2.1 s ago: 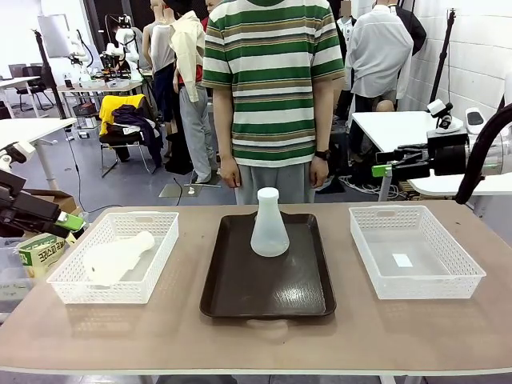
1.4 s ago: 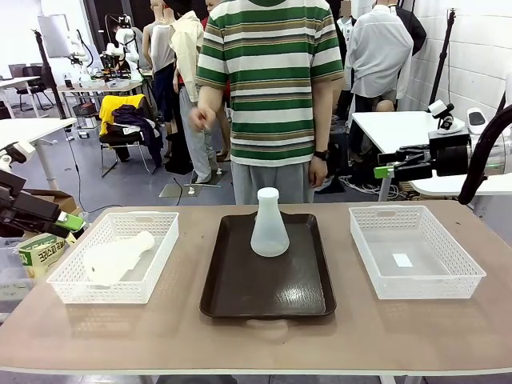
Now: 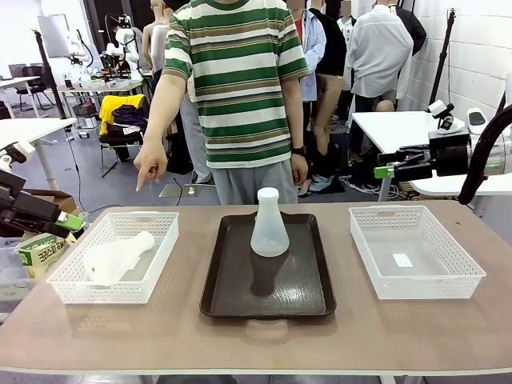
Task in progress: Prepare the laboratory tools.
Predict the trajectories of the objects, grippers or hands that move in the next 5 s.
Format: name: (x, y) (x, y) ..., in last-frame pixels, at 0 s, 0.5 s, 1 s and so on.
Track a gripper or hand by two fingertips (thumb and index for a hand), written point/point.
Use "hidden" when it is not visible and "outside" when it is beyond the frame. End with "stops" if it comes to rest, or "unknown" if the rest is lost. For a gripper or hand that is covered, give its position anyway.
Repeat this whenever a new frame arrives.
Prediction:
hand on the left: (152, 174)/(138, 190) (157, 171)/(142, 187) (163, 169)/(147, 184) (167, 168)/(151, 184) (168, 170)/(151, 185) (193, 179)/(184, 181) (230, 183)/(225, 185) (234, 185)/(228, 186) stops
hand on the right: (294, 183)/(299, 185) (300, 185)/(305, 186) (307, 186)/(311, 188) stops
robot's left gripper: (79, 226)/(68, 234) (79, 226)/(68, 234) (91, 214)/(73, 216) (126, 216)/(105, 205) (143, 232)/(126, 216) (152, 244)/(135, 228) (152, 246)/(135, 231) (152, 250)/(135, 236) (150, 250)/(139, 241) stops

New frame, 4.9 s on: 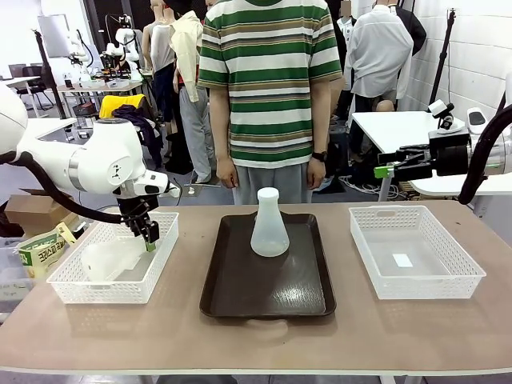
translucent plastic conical flask: (113, 257) (113, 257) (113, 257) (113, 257) (113, 257) (113, 257) (113, 257) (112, 250) (111, 219) (142, 179) (177, 169)
hand on the left: (237, 186)/(231, 187) (236, 186)/(230, 187) (234, 185)/(228, 186) (231, 185)/(225, 187) (226, 186)/(220, 187) (216, 187)/(211, 189) (212, 189)/(206, 191) (219, 189)/(214, 191) (229, 187)/(224, 189) (232, 186)/(226, 188) (233, 185)/(228, 187)
hand on the right: (309, 187)/(313, 190) (308, 188)/(312, 190) (305, 189)/(309, 191) (301, 176)/(307, 185) (297, 169)/(304, 184) (290, 174)/(298, 190) (285, 175)/(293, 191) (286, 172)/(292, 189) (292, 172)/(297, 189) stops
robot's left gripper: (152, 250)/(141, 242) (152, 250)/(141, 242) (152, 250)/(141, 242) (152, 250)/(141, 242) (152, 250)/(141, 242) (152, 250)/(141, 242) (152, 250)/(141, 242) (152, 248)/(141, 240) (148, 208)/(137, 200) (177, 157)/(171, 147) (203, 128)/(204, 113)

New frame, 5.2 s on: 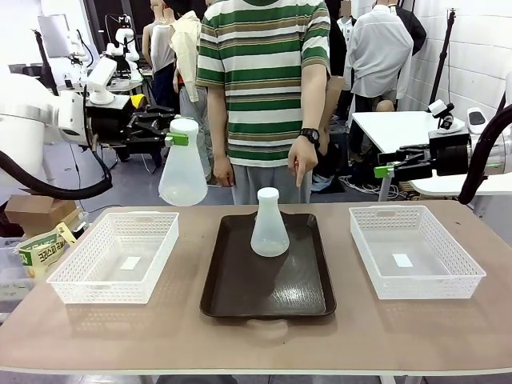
translucent plastic conical flask: (183, 168) (196, 186) (218, 213) (240, 240) (253, 258) (253, 262) (253, 267) stops
hand on the left: (234, 185)/(228, 186) (236, 185)/(230, 186) (236, 185)/(231, 186) (237, 184)/(231, 186) (237, 184)/(231, 186) (236, 184)/(230, 186) (235, 184)/(230, 186) (234, 185)/(228, 186) (228, 187)/(222, 189) (222, 192)/(216, 194) (216, 192)/(210, 194)
hand on the right: (293, 170)/(298, 186) (294, 171)/(300, 188) (295, 171)/(300, 188) (295, 171)/(301, 187) (295, 171)/(300, 187) (294, 170)/(300, 186) (294, 170)/(299, 186) (292, 170)/(297, 185) (310, 179)/(314, 182) (302, 182)/(308, 186) (296, 183)/(301, 186)
robot's left gripper: (190, 134)/(195, 119) (203, 153)/(208, 138) (251, 186)/(255, 170) (262, 221)/(267, 203) (262, 233)/(268, 215) (263, 235)/(268, 218) (260, 239)/(267, 217) (254, 248)/(265, 220) (249, 248)/(262, 222) stops

